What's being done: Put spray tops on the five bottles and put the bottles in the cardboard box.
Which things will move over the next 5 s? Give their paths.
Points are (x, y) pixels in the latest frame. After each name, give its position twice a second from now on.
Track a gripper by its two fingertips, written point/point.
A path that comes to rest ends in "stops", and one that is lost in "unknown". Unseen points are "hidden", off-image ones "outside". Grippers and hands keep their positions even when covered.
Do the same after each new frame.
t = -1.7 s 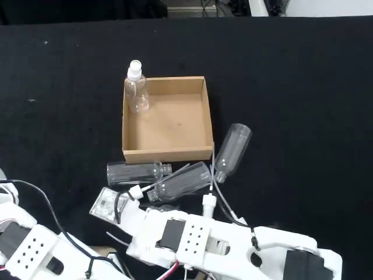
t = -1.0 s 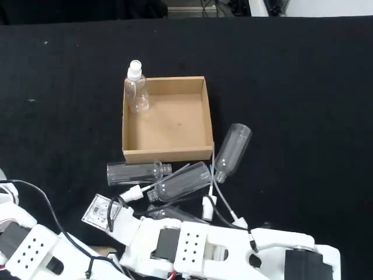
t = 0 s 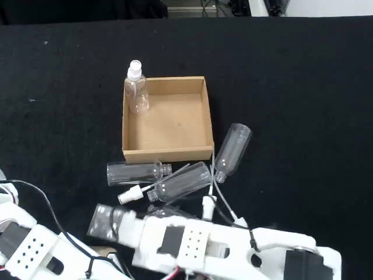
right gripper: (149, 238)/(148, 253) (150, 232)/(147, 246) (152, 229)/(148, 243) (154, 229)/(149, 242) (154, 230)/(149, 242) (154, 230)/(149, 242) (153, 231)/(149, 243) (153, 232)/(150, 244) (153, 228)/(149, 240) (150, 226)/(146, 238) (147, 228)/(143, 240)

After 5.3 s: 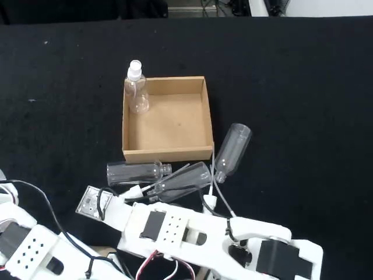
right gripper: (146, 229)/(143, 241) (146, 228)/(142, 240) (146, 228)/(142, 239) (146, 227)/(142, 239) (147, 222)/(143, 234) (145, 228)/(142, 239) (148, 229)/(145, 240) (146, 229)/(143, 240) (147, 228)/(144, 239) (154, 223)/(149, 235) (160, 219)/(154, 231)

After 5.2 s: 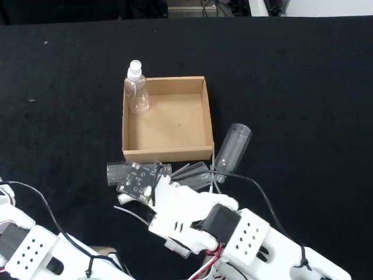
right gripper: (163, 217)/(156, 229) (157, 222)/(150, 234) (153, 221)/(145, 233) (152, 220)/(143, 232) (153, 221)/(146, 233) (155, 222)/(149, 233) (157, 223)/(151, 233) (158, 223)/(153, 233) (158, 223)/(154, 232) stops

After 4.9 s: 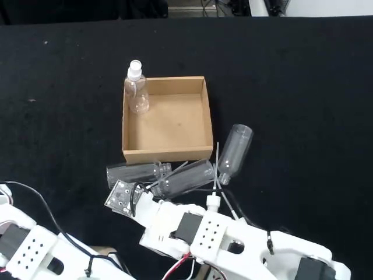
white spray top: (153, 228) (153, 229) (149, 228) (147, 228) (147, 228) (147, 226) (147, 226) (146, 226) (145, 226) (142, 223) (161, 213)
right gripper: (156, 225)/(153, 233) (156, 226)/(153, 233) (153, 229)/(151, 234) (152, 230)/(150, 235) (152, 230)/(150, 235) (152, 228)/(151, 233) (153, 228)/(151, 233) (154, 228)/(152, 234) (154, 229)/(153, 234) (150, 226)/(148, 231) (161, 216)/(159, 222)

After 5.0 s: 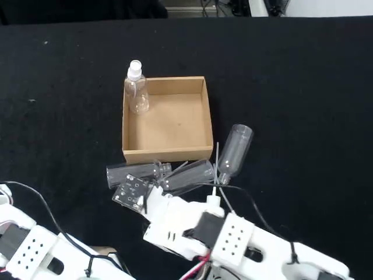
white spray top: (161, 213) (187, 203) (235, 185) (245, 187) (245, 189) (245, 188) (245, 189) (245, 189) (247, 191) (249, 193) (249, 194)
right gripper: (161, 216)/(159, 222) (185, 201)/(182, 206) (226, 184)/(222, 187) (265, 182)/(260, 184) (295, 186)/(289, 187) (312, 190)/(305, 190) (283, 191)/(277, 193) (254, 191)/(248, 196) (252, 191)/(247, 196) (251, 190)/(245, 196) (238, 187)/(232, 195)

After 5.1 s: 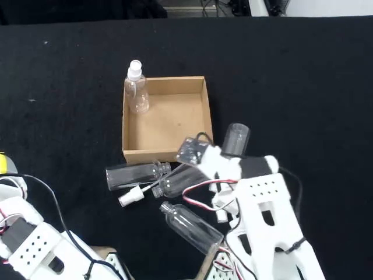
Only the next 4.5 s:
white spray top: (249, 194) (249, 195) (252, 199) (261, 199) (269, 199) (269, 201) (280, 211) (296, 229) (304, 229) hidden
right gripper: (234, 186)/(229, 195) (228, 186)/(223, 195) (228, 190)/(223, 199) (238, 188)/(232, 197) (248, 186)/(241, 195) (246, 190)/(240, 199) (253, 188)/(246, 197) (307, 181)/(298, 185) (312, 181)/(302, 184) (309, 176)/(300, 179)

